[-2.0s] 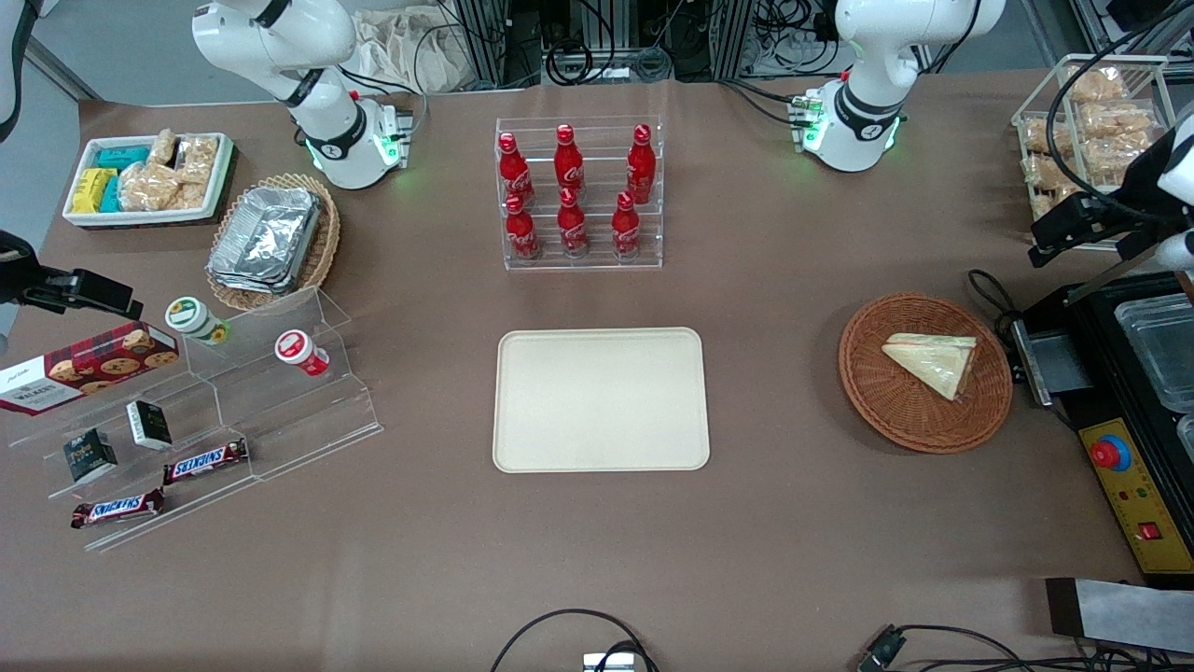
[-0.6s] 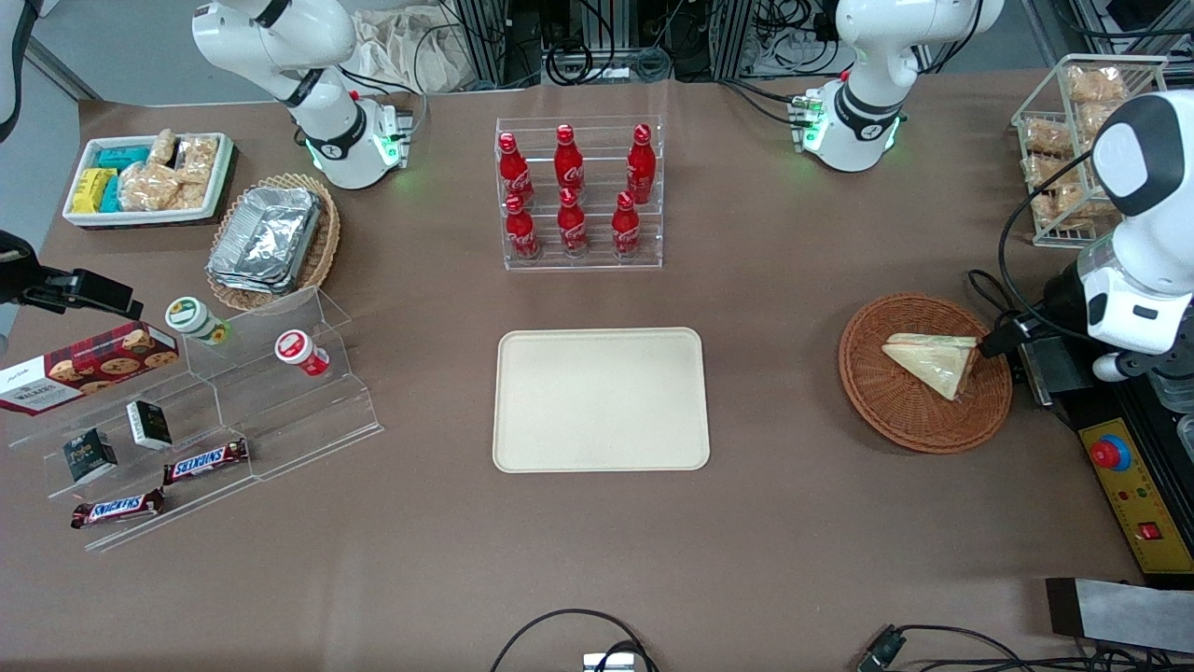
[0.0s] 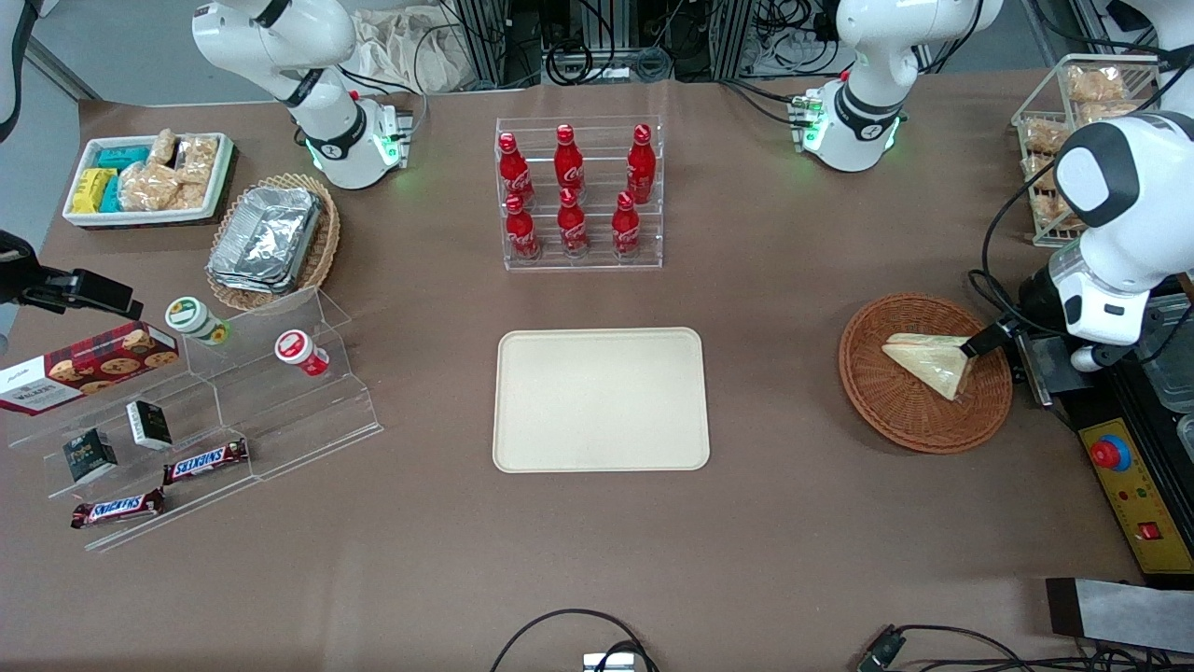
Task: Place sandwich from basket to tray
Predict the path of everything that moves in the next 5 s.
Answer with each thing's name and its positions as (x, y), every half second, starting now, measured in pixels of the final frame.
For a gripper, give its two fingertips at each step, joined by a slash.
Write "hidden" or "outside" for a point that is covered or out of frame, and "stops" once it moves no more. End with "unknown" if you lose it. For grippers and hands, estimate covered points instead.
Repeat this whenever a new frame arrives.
wrapped triangular sandwich: (935, 360) (935, 360) (935, 360) (935, 360) (934, 360) (928, 362) (923, 363) (928, 356) (931, 347) (913, 339) (866, 340)
gripper: (968, 352)/(1006, 323) (980, 347)/(1012, 317) (963, 353)/(993, 323) (954, 360)/(981, 330) (947, 365)/(973, 335) (947, 360)/(958, 349) (942, 364)/(948, 358) (936, 357)/(944, 352) (949, 341)/(957, 339) (931, 332)/(941, 330) (875, 332)/(885, 330)

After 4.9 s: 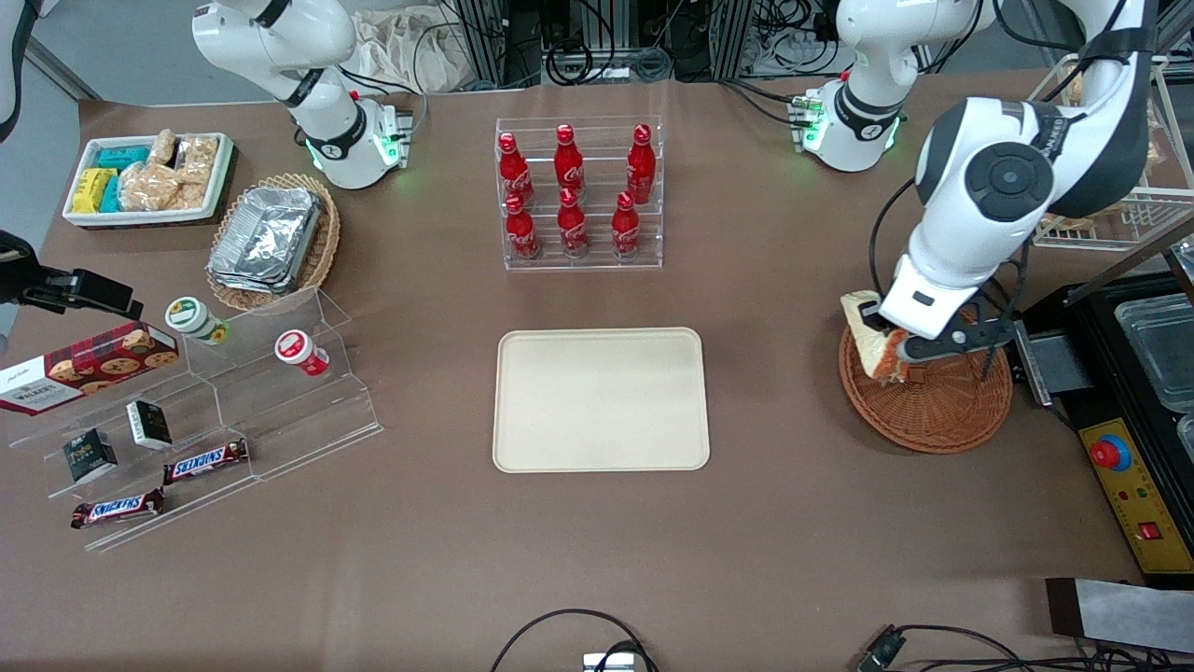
wrapped triangular sandwich: (877, 338) (828, 346) (779, 354) (733, 363) (701, 369) (681, 373) (666, 377) stops
gripper: (887, 331)/(897, 329) (836, 330)/(846, 328) (781, 332)/(792, 331) (735, 346)/(745, 345) (703, 353)/(712, 352) (682, 361)/(690, 360) (665, 368)/(674, 368) (660, 377)/(668, 377) (658, 379)/(666, 379) (653, 382)/(666, 382) (641, 384)/(671, 384)

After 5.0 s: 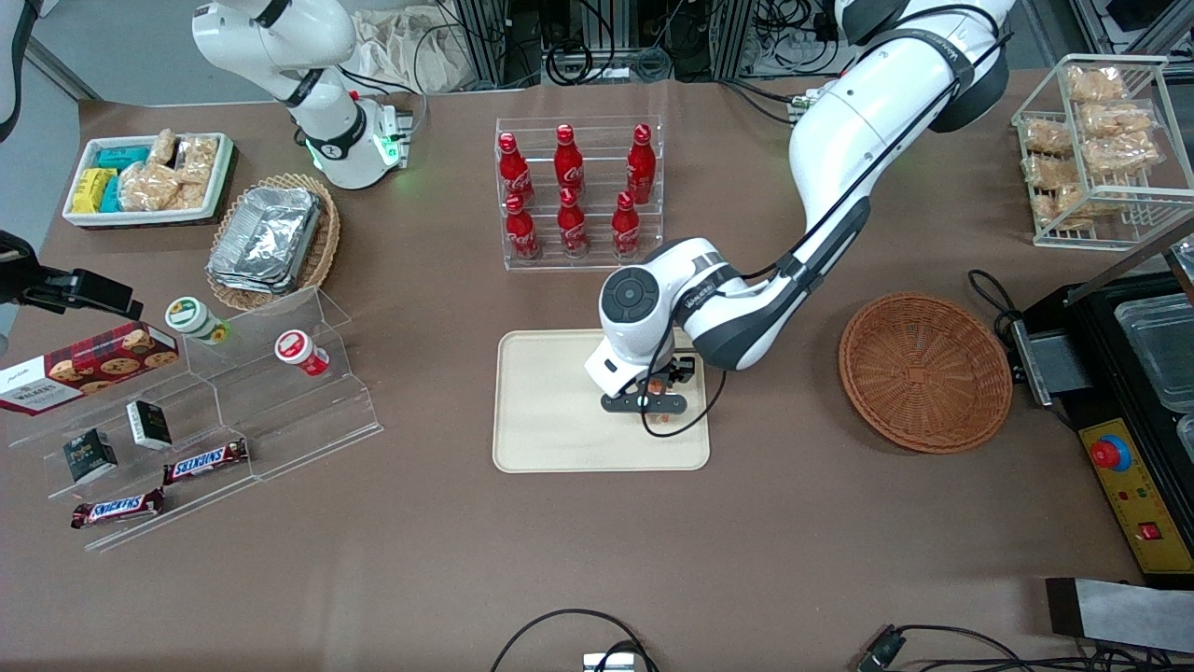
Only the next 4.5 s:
gripper: (641, 383)/(671, 384) (648, 390)/(683, 389) (679, 405)/(715, 401) (720, 427)/(761, 416) (785, 431)/(836, 409) (803, 436)/(861, 410) (862, 423)/(925, 395) (918, 384)/(984, 360) (968, 341)/(1039, 323) (1007, 289)/(1083, 274)

